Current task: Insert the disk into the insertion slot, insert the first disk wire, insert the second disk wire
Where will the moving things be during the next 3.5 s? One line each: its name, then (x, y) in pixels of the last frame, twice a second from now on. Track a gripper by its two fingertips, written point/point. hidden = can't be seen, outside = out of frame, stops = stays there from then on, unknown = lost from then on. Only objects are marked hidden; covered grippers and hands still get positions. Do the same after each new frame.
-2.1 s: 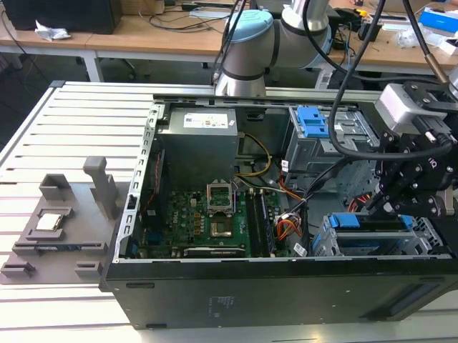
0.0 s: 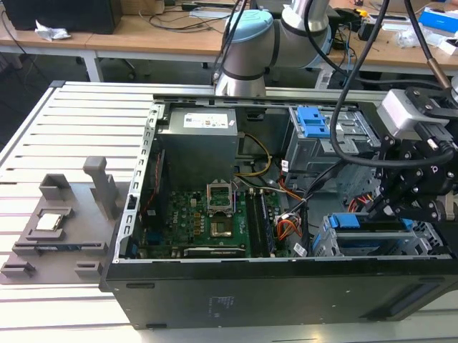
gripper: (379, 209)/(380, 212) (378, 210)/(380, 213) (378, 210)/(380, 213) (381, 202)/(385, 209) (382, 205)/(382, 205) (380, 209)/(380, 209) (379, 210)/(379, 211) (391, 195)/(392, 195)

